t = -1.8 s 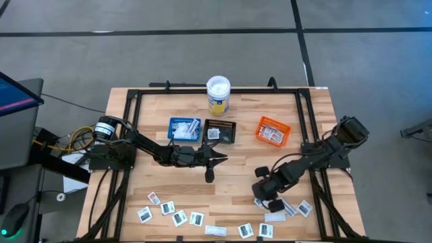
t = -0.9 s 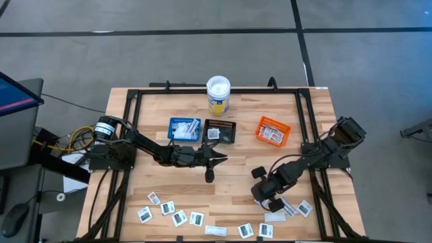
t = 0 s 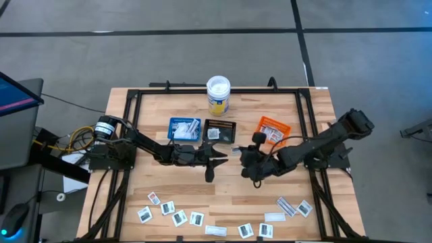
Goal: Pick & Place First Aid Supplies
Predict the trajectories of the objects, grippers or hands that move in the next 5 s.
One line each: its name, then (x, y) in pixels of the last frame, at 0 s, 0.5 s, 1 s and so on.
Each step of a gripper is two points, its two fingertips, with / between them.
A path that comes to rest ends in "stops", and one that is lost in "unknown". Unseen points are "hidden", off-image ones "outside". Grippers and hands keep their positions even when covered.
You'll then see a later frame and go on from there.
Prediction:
white packet with black label: (237, 151) (232, 152) (228, 149) (228, 151) (227, 158) (225, 161) (226, 162) stops
robot's left gripper: (228, 156)/(228, 160) (227, 149)/(229, 156) (227, 147)/(229, 152) (227, 151)/(227, 152) (226, 159)/(226, 159) stops
robot's right gripper: (240, 147)/(240, 147) (235, 148)/(235, 148) (230, 149)/(230, 149) (230, 150)/(230, 149) (227, 163)/(227, 158) (226, 168)/(225, 163) (229, 165)/(229, 164) (231, 164)/(231, 163) (230, 165)/(230, 160) (227, 164)/(227, 160) (229, 164)/(229, 163)

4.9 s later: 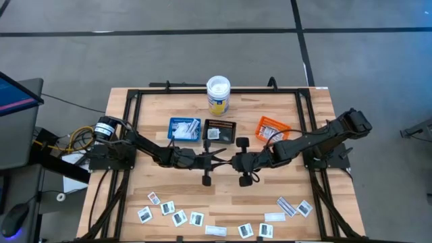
white packet with black label: (229, 161) (229, 161) (229, 161) (228, 159) (225, 140) (223, 134) stops
robot's left gripper: (227, 162)/(227, 162) (227, 161)/(227, 162) (227, 161)/(227, 161) (226, 161)/(226, 162) (222, 141)/(222, 141) (219, 129)/(219, 129) (215, 124)/(217, 127) (221, 135)/(223, 139) (223, 168)/(223, 172) (192, 183)/(193, 189) (154, 193)/(157, 197)
robot's right gripper: (228, 164)/(228, 164) (229, 163)/(229, 163) (230, 162)/(230, 162) (232, 163)/(231, 161) (232, 164)/(232, 160) (232, 163)/(232, 160) (232, 163)/(232, 160) (232, 164)/(232, 160) (236, 170)/(236, 167) (241, 170)/(240, 166) (242, 169)/(242, 165)

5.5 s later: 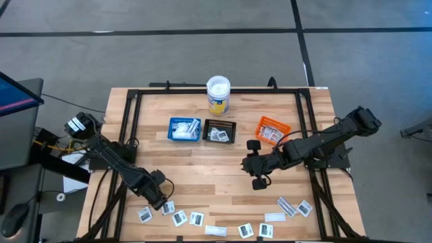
small red and white packet: hidden hidden hidden (213, 152) (215, 146) (216, 144) (217, 144) (217, 144) (218, 145) (221, 146) (223, 150)
robot's left gripper: (150, 193)/(153, 197) (159, 188)/(159, 188) (191, 165)/(191, 165) (212, 147)/(212, 147) (213, 141)/(213, 141) (214, 137)/(214, 137) (214, 138)/(215, 138) (215, 138)/(215, 138) (219, 142)/(219, 142) (219, 142)/(219, 143) (220, 146)/(222, 152)
robot's right gripper: (242, 169)/(241, 165) (242, 169)/(241, 165) (241, 169)/(241, 165) (225, 158)/(226, 155) (217, 145)/(218, 142) (217, 144)/(218, 141) (219, 145)/(220, 141) (219, 142)/(220, 138) (220, 144)/(220, 142) (225, 147)/(225, 147) (225, 151)/(225, 150)

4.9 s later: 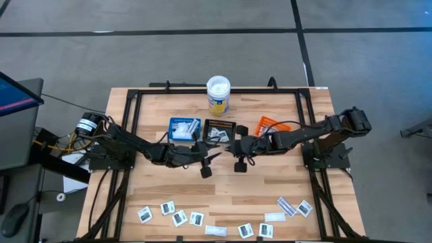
small red and white packet: (223, 149) (221, 153) (223, 156) (228, 164) (230, 168) (227, 166) (225, 159) (230, 164) (225, 166) (225, 160) (228, 157)
robot's left gripper: (220, 146)/(222, 152) (220, 148)/(222, 155) (221, 151)/(221, 151) (221, 150)/(221, 150) (223, 168)/(222, 173) (226, 170)/(224, 178) (226, 170)/(224, 178) (228, 163)/(226, 171) stops
robot's right gripper: (225, 150)/(225, 149) (223, 155)/(223, 155) (224, 153)/(224, 153) (230, 150)/(230, 150) (230, 172)/(230, 172) (224, 170)/(224, 170) (224, 157)/(224, 157) (232, 161)/(232, 161) (226, 164)/(226, 163) (225, 158)/(225, 158) (228, 153)/(228, 153)

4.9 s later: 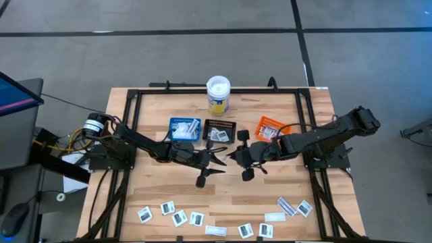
robot's left gripper: (227, 166)/(226, 172) (227, 160)/(227, 165) (228, 156)/(228, 162) (229, 159)/(228, 165) (229, 157)/(228, 163) (229, 156)/(229, 162) (229, 159)/(229, 162) (229, 160)/(229, 161) (229, 159)/(229, 159) stops

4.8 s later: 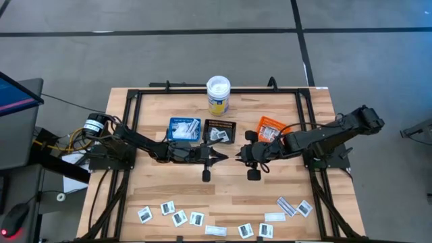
small red and white packet: (231, 157) (232, 157) hidden hidden hidden hidden (269, 132) stops
long wrapped bandage: (286, 207) (286, 207) (286, 207) (286, 207) (286, 207) (286, 207) (286, 207) (286, 207) (286, 207) (285, 205) (279, 197)
robot's right gripper: (236, 158)/(236, 155) (235, 157)/(235, 157) (254, 139)/(254, 139) (279, 128)/(280, 127) (277, 132)/(279, 130) (270, 161)/(270, 159) (285, 181)/(285, 180) (285, 195)/(285, 194) (285, 201)/(284, 197) (282, 202)/(280, 195) (276, 193)/(276, 193)

